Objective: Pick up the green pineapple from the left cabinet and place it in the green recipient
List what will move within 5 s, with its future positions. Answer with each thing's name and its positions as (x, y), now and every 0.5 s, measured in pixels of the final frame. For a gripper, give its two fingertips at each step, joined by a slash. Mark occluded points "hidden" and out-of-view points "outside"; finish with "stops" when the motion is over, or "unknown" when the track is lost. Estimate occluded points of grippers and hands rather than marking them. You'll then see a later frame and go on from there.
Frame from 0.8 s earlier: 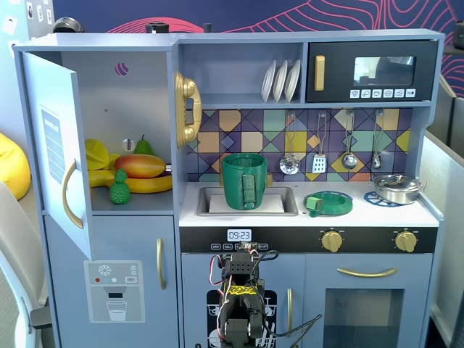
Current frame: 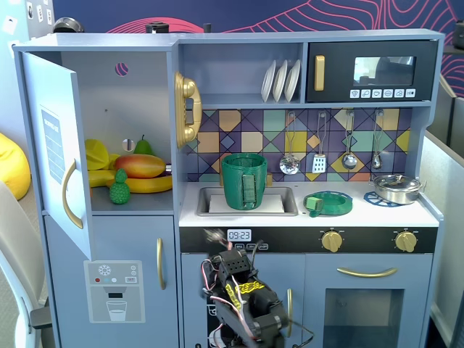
green toy pineapple: (120, 188) (120, 188) (120, 188) (120, 188) (120, 188) (119, 188) (120, 187) (123, 182) (150, 182) (206, 159) hidden
gripper: (209, 289)/(209, 289) (157, 217)/(158, 235) (144, 192)/(146, 217) (140, 183)/(143, 211) (132, 179)/(135, 207) (125, 176)/(128, 203) (121, 177)/(124, 201) (119, 173)/(121, 179) (140, 178)/(143, 183) (210, 155)/(212, 161) (238, 130)/(239, 136)

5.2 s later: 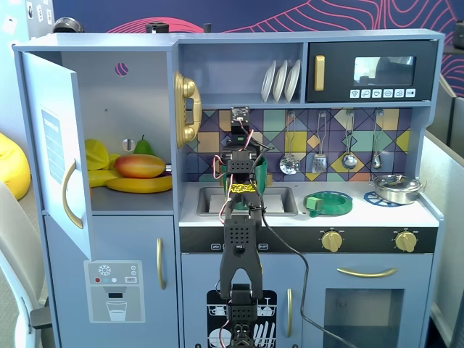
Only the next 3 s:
gripper: (244, 133)/(244, 140) (250, 136)/(249, 155) (246, 154)/(246, 179) (242, 246)/(242, 247) (240, 294)/(240, 294) (241, 313)/(241, 313) (241, 314)/(241, 314)

